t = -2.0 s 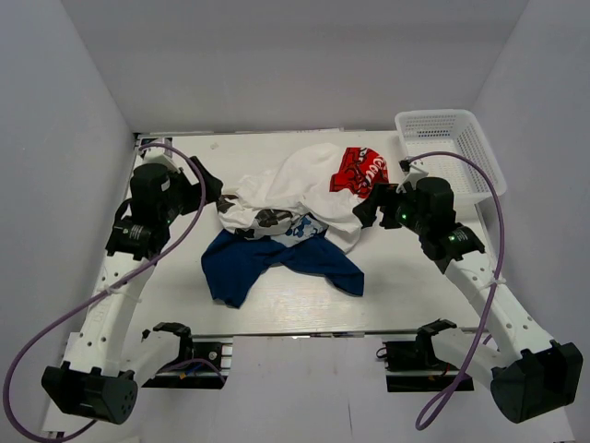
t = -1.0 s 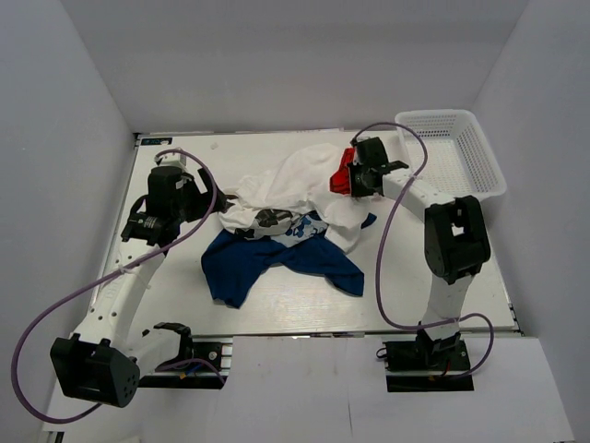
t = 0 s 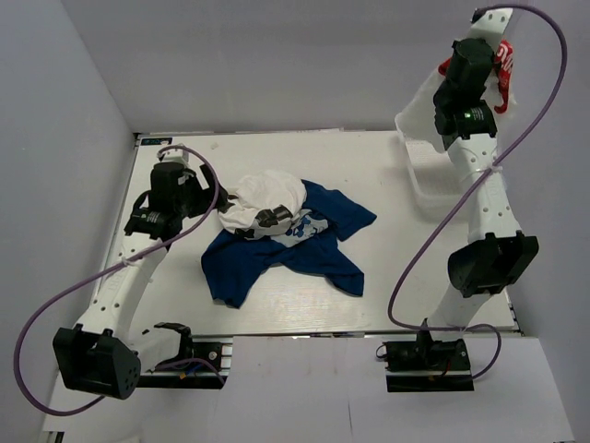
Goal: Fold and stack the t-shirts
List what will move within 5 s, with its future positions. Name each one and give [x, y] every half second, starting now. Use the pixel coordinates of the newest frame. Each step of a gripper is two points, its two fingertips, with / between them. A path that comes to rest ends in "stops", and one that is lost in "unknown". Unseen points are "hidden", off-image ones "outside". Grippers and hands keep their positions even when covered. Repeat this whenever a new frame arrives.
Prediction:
white t-shirt with red print: [454, 105] [445, 160] stops
white t-shirt with dark print: [262, 205] [262, 205] [262, 205] [261, 205] [259, 205] [261, 202] [315, 152] [444, 117] [441, 147] [441, 155] [442, 155]
robot's left gripper: [197, 203]/[226, 193] [201, 200]/[230, 191] [200, 202]/[229, 192] [193, 224]/[222, 210] [177, 237]/[207, 220] [176, 239]/[205, 222] [181, 233]/[210, 218] [186, 231]/[215, 217] [189, 231]/[218, 217] [189, 233]/[218, 219] [193, 246]/[221, 231]
robot's right gripper: [482, 58]/[482, 58] [445, 142]/[463, 146] [433, 124]/[465, 129] [300, 196]/[321, 177] [264, 237]/[276, 213] [269, 197]/[269, 197] [353, 92]/[353, 92] [484, 30]/[484, 30] [469, 116]/[469, 116] [438, 160]/[462, 170] [436, 125]/[466, 135]

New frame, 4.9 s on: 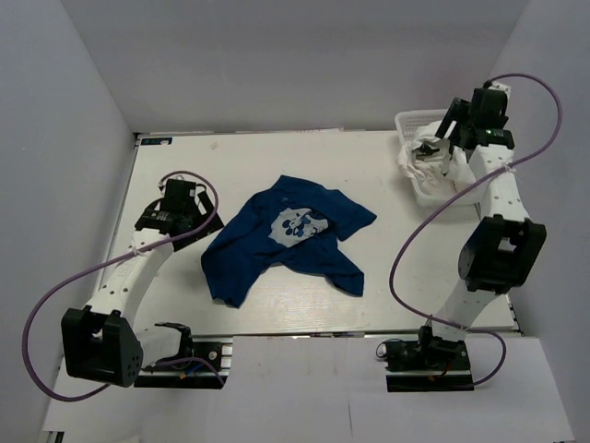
blue Mickey Mouse t-shirt: [285, 238] [285, 238] [285, 233] [293, 207] [297, 194] [298, 194] [300, 190] [303, 183] [302, 137] [279, 161] [282, 139]
robot's left gripper: [190, 242]/[219, 227] [203, 267]/[231, 252] [216, 265]/[242, 251] [226, 241]/[251, 228] [214, 231]/[241, 218] [217, 255]/[242, 241] [241, 246]/[242, 245] [240, 196]/[240, 196] [156, 69]/[156, 69] [81, 50]/[81, 50] [151, 35]/[151, 35]
robot's right gripper: [444, 131]/[474, 142] [341, 197]/[366, 197] [310, 230]/[334, 230] [316, 182]/[340, 183] [339, 160]/[367, 162] [364, 219]/[391, 227] [357, 226]/[377, 229] [374, 200]/[374, 200] [460, 91]/[460, 91] [502, 71]/[502, 71] [429, 72]/[429, 72]

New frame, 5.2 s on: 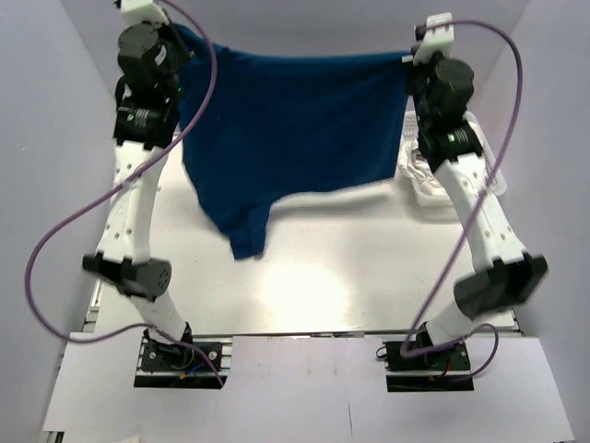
blue Mickey Mouse t-shirt: [284, 129] [283, 82] [276, 159] [286, 201] [286, 221] [287, 231] [287, 231] [287, 231] [286, 229] [284, 222] [284, 220]
robot's left gripper: [165, 26]/[165, 26] [150, 2]/[150, 2] [191, 185]/[191, 185] [223, 269]/[223, 269] [216, 323]/[240, 305] [219, 227]/[247, 215] [226, 144]/[252, 142] [232, 143]/[251, 143] [245, 155]/[256, 155] [238, 136]/[238, 136] [267, 185]/[279, 188]
robot's right gripper: [420, 55]/[420, 55] [411, 40]/[411, 40] [386, 157]/[386, 157] [385, 234]/[385, 234] [390, 261]/[407, 265] [365, 211]/[392, 215] [355, 213]/[381, 215] [358, 222]/[384, 222] [360, 222]/[387, 221] [361, 221]/[387, 221] [363, 226]/[389, 226]

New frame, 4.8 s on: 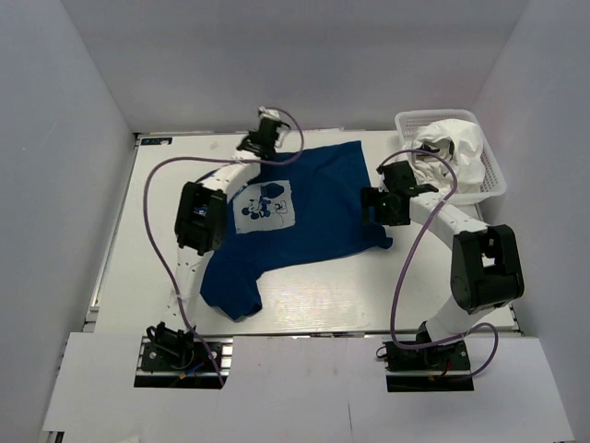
blue Mickey Mouse t-shirt: [284, 220] [284, 221] [284, 221] [284, 221] [284, 221] [282, 218] [277, 212] [276, 210] [276, 210] [280, 210] [290, 208]
robot's left gripper: [256, 155]/[257, 155] [251, 164]/[281, 166] [250, 179]/[273, 178] [257, 180]/[275, 179] [265, 181]/[265, 181] [250, 151]/[251, 151] [209, 139]/[234, 131] [203, 146]/[228, 134] [214, 182]/[238, 172] [212, 178]/[236, 167] [220, 164]/[243, 155]
robot's right gripper: [362, 223]/[389, 223] [362, 225]/[389, 225] [362, 225]/[389, 225] [364, 225]/[390, 225] [364, 226]/[391, 225] [365, 234]/[390, 234] [367, 233]/[391, 234] [356, 208]/[382, 208] [318, 164]/[341, 163] [322, 168]/[345, 171] [346, 170]/[369, 173]

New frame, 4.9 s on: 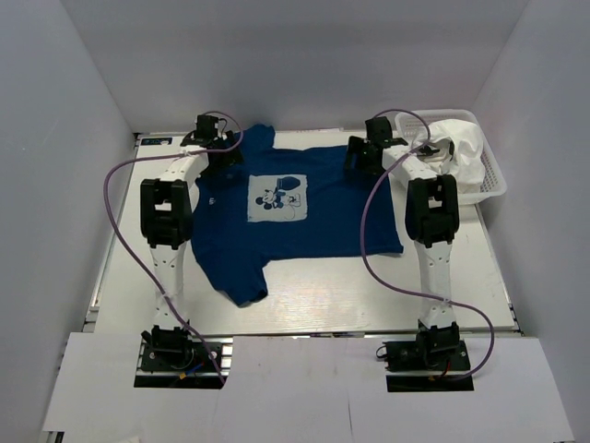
robot's left gripper: [217, 171]/[241, 161] [216, 160]/[242, 151] [236, 252]/[261, 241] [231, 272]/[256, 259] [219, 257]/[247, 244] [228, 311]/[257, 295] [232, 311]/[250, 301] [240, 298]/[240, 298] [238, 301]/[238, 301] [236, 311]/[236, 311] [245, 291]/[245, 291]
robot's right gripper: [345, 169]/[368, 174] [338, 161]/[363, 161] [356, 232]/[382, 235] [362, 246]/[388, 250] [363, 237]/[390, 242] [373, 230]/[401, 238] [380, 235]/[407, 244] [386, 243]/[414, 253] [388, 251]/[407, 258] [395, 253]/[395, 253] [393, 251]/[393, 251]

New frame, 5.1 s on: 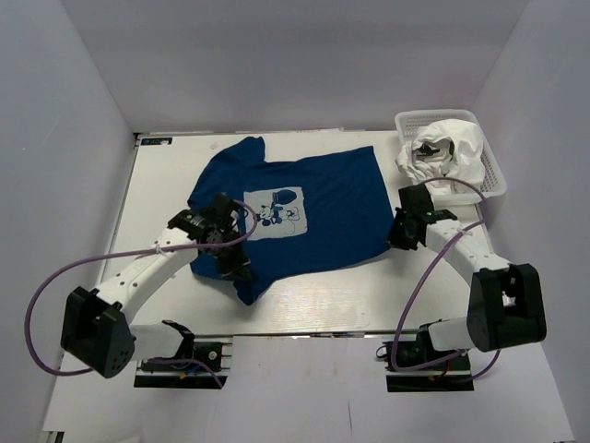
blue Mickey Mouse t-shirt: [286, 215] [288, 204] [288, 198] [288, 196] [288, 196] [288, 196] [284, 202] [286, 215] stops
robot's left gripper: [251, 278]/[251, 278] [238, 226]/[238, 226] [236, 202]/[236, 202] [222, 191]/[245, 176] [207, 213]/[234, 198] [232, 223]/[253, 208] [210, 232]/[232, 215] [213, 247]/[234, 229] [227, 237]/[245, 225] [245, 214]/[245, 214] [257, 210]/[257, 210]
robot's right gripper: [391, 243]/[391, 243] [388, 218]/[388, 218] [385, 195]/[385, 195] [371, 180]/[389, 183] [350, 201]/[375, 204] [347, 209]/[371, 212] [351, 210]/[375, 216] [350, 234]/[375, 238] [350, 236]/[375, 240] [352, 237]/[377, 240] [354, 238]/[380, 242]

